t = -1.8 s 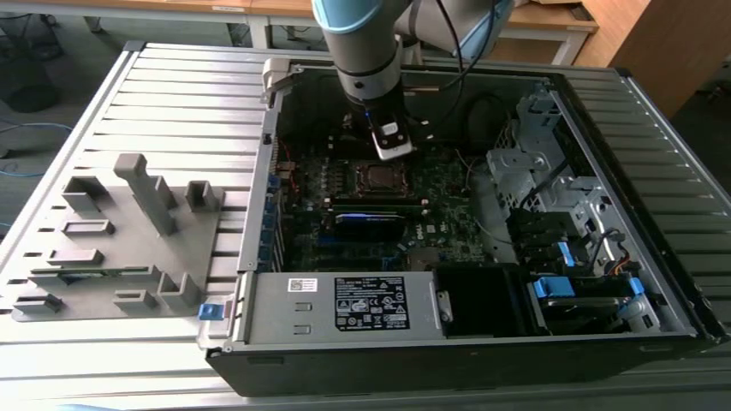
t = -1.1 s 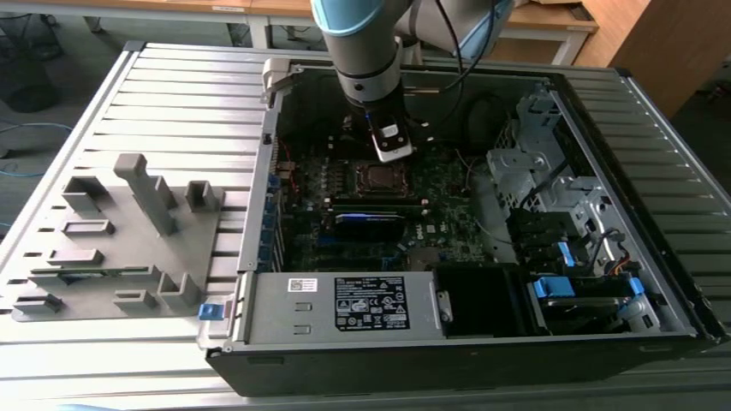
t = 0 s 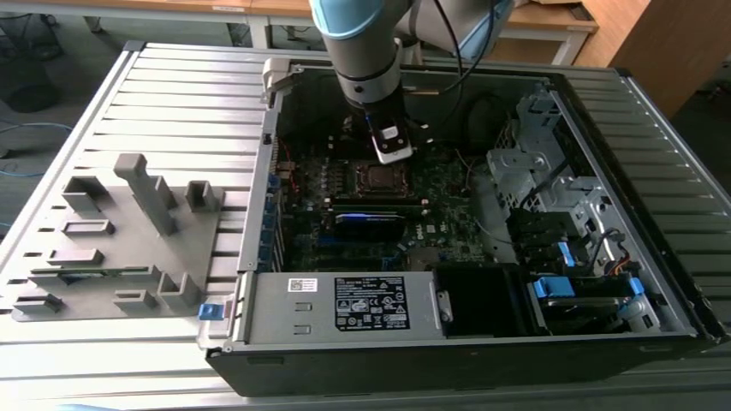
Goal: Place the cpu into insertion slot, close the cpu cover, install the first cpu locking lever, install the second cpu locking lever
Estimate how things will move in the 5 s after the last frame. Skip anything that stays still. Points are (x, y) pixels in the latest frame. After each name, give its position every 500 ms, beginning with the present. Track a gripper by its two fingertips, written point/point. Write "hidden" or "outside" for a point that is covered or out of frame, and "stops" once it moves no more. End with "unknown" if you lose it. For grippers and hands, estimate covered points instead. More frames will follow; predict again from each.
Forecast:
gripper: (390, 157)/(390, 157) (391, 155)/(390, 155) (391, 151)/(391, 151) (392, 145)/(392, 145) (392, 145)/(392, 145) (390, 146)/(390, 146) (385, 150)/(385, 150) (379, 154)/(379, 154) stops

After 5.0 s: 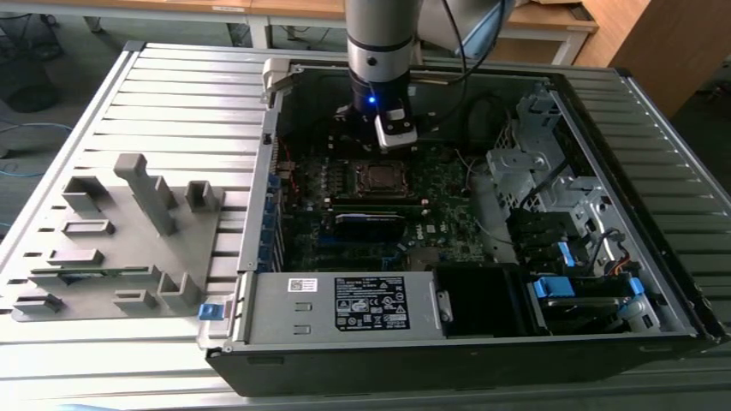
gripper: (377, 158)/(377, 158) (379, 159)/(379, 159) (379, 163)/(379, 163) (381, 166)/(381, 166) (385, 166)/(385, 166) stops

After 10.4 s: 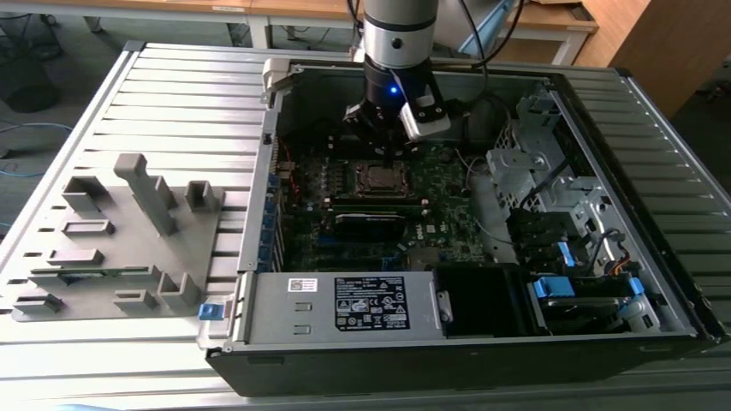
gripper: (390, 162)/(390, 162) (391, 164)/(391, 164) (391, 165)/(391, 165) (391, 166)/(391, 166) (391, 166)/(391, 166) (391, 166)/(390, 166) (390, 167)/(390, 167) (390, 170)/(390, 170) (388, 172)/(388, 172) stops

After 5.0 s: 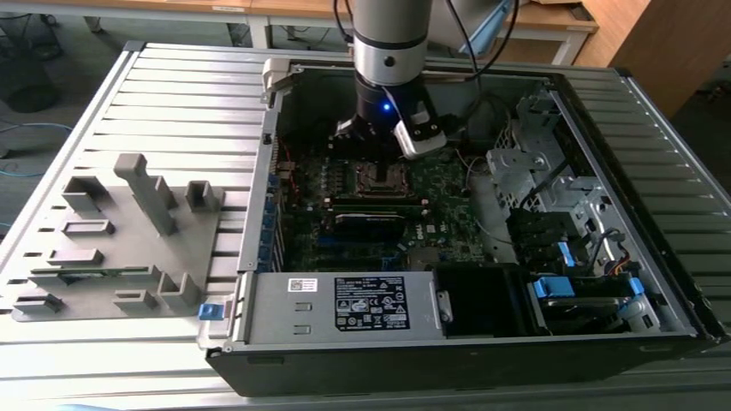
gripper: (384, 176)/(384, 176) (382, 178)/(382, 178) (381, 178)/(381, 178) (381, 178)/(381, 178) (381, 178)/(380, 178) (380, 181)/(380, 181) (376, 183)/(376, 183) (373, 185)/(372, 185) (369, 186)/(369, 186) stops

